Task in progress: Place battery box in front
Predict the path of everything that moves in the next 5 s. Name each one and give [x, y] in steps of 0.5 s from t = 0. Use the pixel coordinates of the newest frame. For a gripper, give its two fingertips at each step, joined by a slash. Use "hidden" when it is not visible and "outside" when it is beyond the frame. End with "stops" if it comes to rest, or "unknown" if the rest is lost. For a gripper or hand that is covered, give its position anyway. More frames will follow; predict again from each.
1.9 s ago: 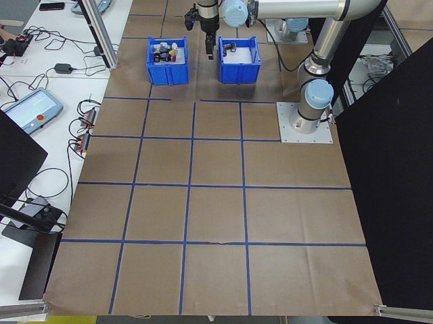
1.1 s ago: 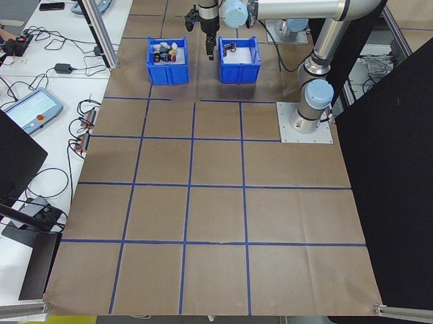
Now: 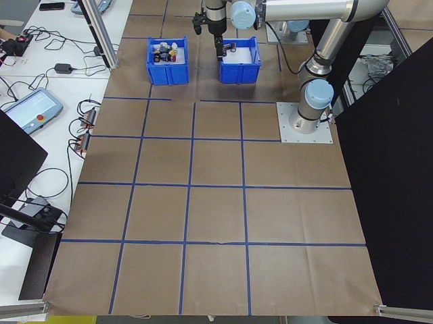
blue bin with colorful buttons: [167, 61] [167, 61] [167, 61] [167, 61] [167, 61] [167, 61] [167, 60] [165, 52] [162, 26] [174, 12] [194, 2]
blue bin with black batteries: [239, 60] [239, 60] [239, 60] [239, 60] [239, 60] [239, 60] [239, 60] [239, 60] [236, 60] [223, 60] [205, 60]
robot's left gripper: [220, 61]/[219, 48] [226, 62]/[218, 51] [246, 61]/[231, 55] [261, 52]/[244, 52] [262, 52]/[245, 53] [260, 55]/[244, 56] [262, 56]/[248, 58] [258, 59]/[252, 59] [253, 57]/[253, 57] [246, 52]/[246, 52] [228, 57]/[228, 57]
robot's right gripper: outside [188, 5]/outside [192, 19]/[175, 18] [196, 31]/[179, 32] [194, 47]/[178, 47] [192, 57]/[181, 56] [185, 58]/[185, 58] [182, 48]/[182, 48] [177, 22]/[177, 22] outside outside

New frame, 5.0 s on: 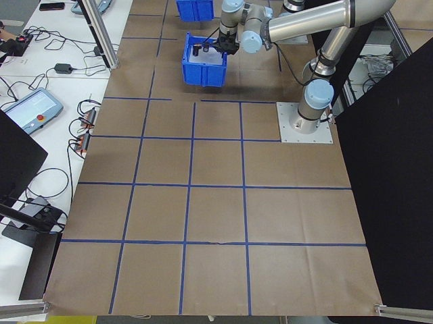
blue bin with colorful buttons: [195, 2] [205, 1] [213, 1] [220, 4] [227, 14] [233, 23] [235, 27] [234, 32] [232, 37] [229, 44] [226, 52]
blue bin with black batteries: [204, 60] [186, 57] [173, 56] [169, 56] [170, 58] stops
robot's left gripper: [227, 57]/[227, 57] [200, 54]/[200, 54] [191, 52]/[190, 52] [194, 53]/[183, 52] [196, 52]/[181, 51] [197, 49]/[182, 46] [201, 55]/[187, 47] [207, 58]/[201, 48] [208, 57]/[211, 46] [215, 59]/[220, 47] [216, 58]/[220, 46]
robot's right gripper: outside outside outside [235, 5]/[235, 5] [245, 12]/[245, 12] [248, 16]/[248, 16] [251, 20]/[251, 20] [250, 23]/[250, 23] [247, 28]/[247, 28] [245, 39]/[245, 39] [242, 45]/[242, 45]

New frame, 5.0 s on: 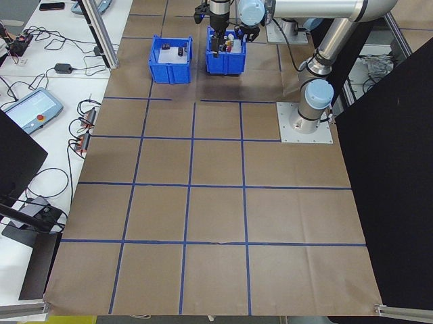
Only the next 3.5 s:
robot's right gripper: [242, 45]/[242, 45] [242, 49]/[241, 48] [249, 48]/[235, 46] [249, 46]/[233, 43] [241, 29]/[226, 23] [229, 10]/[218, 0] outside outside

